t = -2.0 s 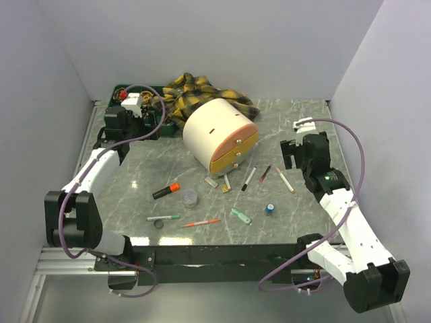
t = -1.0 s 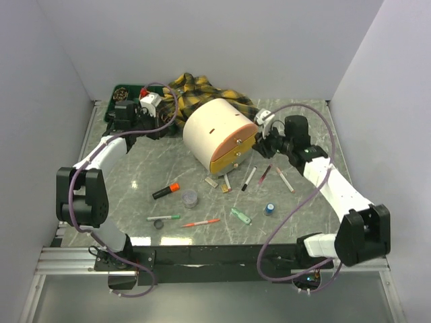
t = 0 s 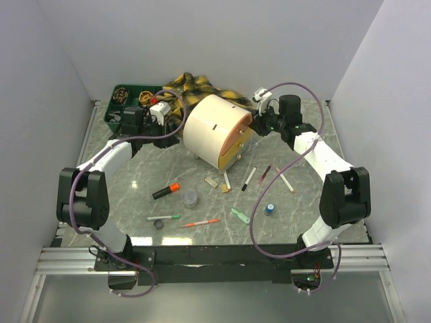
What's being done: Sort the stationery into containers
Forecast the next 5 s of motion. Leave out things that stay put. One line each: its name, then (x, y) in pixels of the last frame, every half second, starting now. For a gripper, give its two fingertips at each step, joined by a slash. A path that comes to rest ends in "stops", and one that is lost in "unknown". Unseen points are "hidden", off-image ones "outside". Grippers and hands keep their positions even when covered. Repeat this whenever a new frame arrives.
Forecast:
robot's left gripper: (179, 141)/(179, 141) (167, 133)/(176, 135) (170, 123)/(181, 124) (172, 119)/(181, 120) (171, 117)/(181, 119) (171, 116)/(181, 119) (173, 118)/(183, 120) (182, 114)/(192, 116) (184, 115)/(193, 118) (181, 116)/(191, 118) (180, 119)/(190, 121)
robot's right gripper: (249, 126)/(251, 123) (261, 152)/(270, 139) (250, 159)/(254, 145) (244, 153)/(251, 142) (230, 161)/(239, 151) (231, 162)/(240, 158) (241, 154)/(247, 156) (243, 152)/(244, 156) (241, 152)/(242, 157) (236, 154)/(238, 159) (236, 156)/(237, 158)

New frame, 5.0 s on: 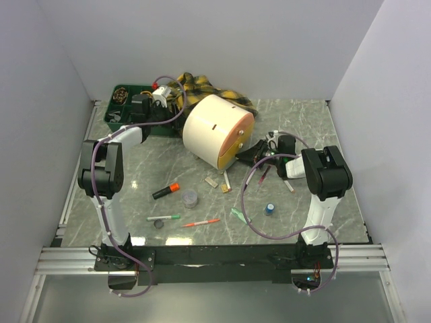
grey-green drawer: (235, 156) (240, 158) (244, 161) stops
robot's left gripper: (180, 119)/(190, 121) (176, 118)/(187, 121) (172, 120)/(183, 124) (168, 124)/(181, 128) (152, 124)/(168, 128) (137, 139)/(155, 140) (130, 137)/(149, 137) (130, 143)/(149, 143) (127, 143)/(147, 143) stops
robot's right gripper: (236, 156)/(237, 158) (245, 164)/(246, 166) (251, 171)/(252, 173) (254, 168)/(261, 174) (267, 165)/(278, 167) (238, 204)/(244, 190) (237, 213)/(243, 199) (235, 217)/(241, 204) (235, 220)/(241, 209) (238, 219)/(240, 213) (235, 212)/(236, 207)

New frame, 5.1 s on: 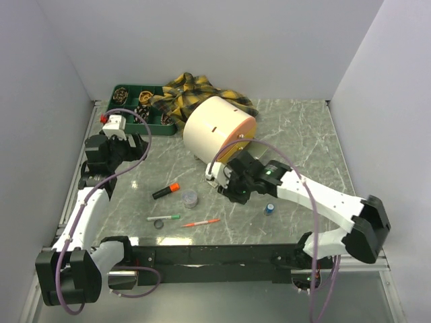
robot's left gripper: (128, 141)/(148, 143) (131, 131)/(150, 131) (132, 131)/(151, 132) (132, 131)/(151, 132) (132, 130)/(151, 131) (130, 135)/(149, 134) (118, 141)/(140, 138) (116, 143)/(139, 140) stops
robot's right gripper: (232, 200)/(233, 195) (249, 167)/(250, 162) (247, 160)/(247, 155) (245, 162)/(244, 157) (248, 166)/(248, 150) (213, 179)/(220, 167) (200, 190)/(207, 179) (204, 188)/(211, 177) (203, 193)/(211, 181) (203, 194)/(211, 183) (201, 199)/(206, 191)

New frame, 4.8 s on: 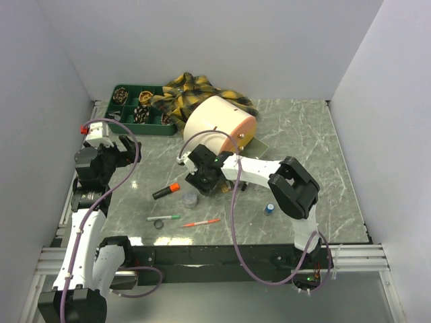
robot's left gripper: (117, 146)/(139, 142) (118, 143)/(140, 140) (120, 144)/(142, 141) (120, 144)/(142, 141) (120, 145)/(142, 142) (126, 144)/(147, 142) (127, 136)/(147, 134) (128, 133)/(148, 132) (131, 135)/(150, 135) (130, 144)/(151, 146) (127, 147)/(149, 149)
robot's right gripper: (202, 194)/(208, 185) (201, 198)/(205, 191) (198, 193)/(204, 183) (201, 192)/(207, 183) (204, 189)/(204, 189) (210, 175)/(210, 174) (242, 163)/(243, 161) (241, 166)/(246, 156) (217, 191)/(220, 184) (210, 195)/(207, 185) (223, 195)/(218, 187)

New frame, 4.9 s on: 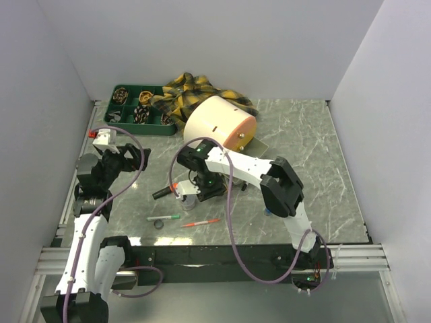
robot's right gripper: (222, 195)/(218, 187) (225, 195)/(220, 187) (223, 194)/(218, 185) (224, 193)/(219, 184) (224, 194)/(219, 184) (223, 192)/(220, 188) (213, 179)/(211, 175) (229, 195)/(224, 187) (225, 192)/(221, 184) (218, 191)/(214, 183) (208, 200)/(208, 200)

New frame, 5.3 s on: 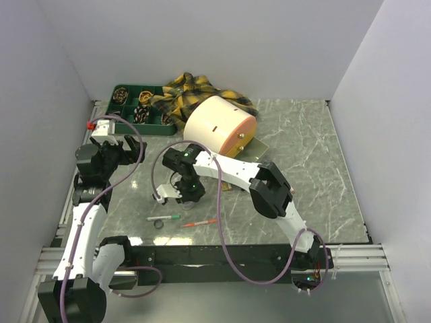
small clear round jar: (188, 201) hidden (168, 194) stops
robot's left gripper: (123, 142)/(145, 143) (112, 145)/(136, 144) (108, 143)/(133, 141) (108, 143)/(133, 141) (109, 143)/(133, 141) (110, 144)/(134, 141) (109, 144)/(132, 141) (110, 144)/(133, 141) (109, 134)/(133, 132) (110, 128)/(133, 125) (109, 127)/(133, 126)
robot's right gripper: (196, 202)/(196, 202) (175, 203)/(174, 202) (214, 190)/(210, 185) (223, 189)/(219, 182) (228, 193)/(222, 185) (227, 193)/(221, 184) (224, 186)/(222, 183) (216, 192)/(214, 189) (226, 178)/(224, 174) (242, 171)/(241, 167) (243, 172)/(241, 166)

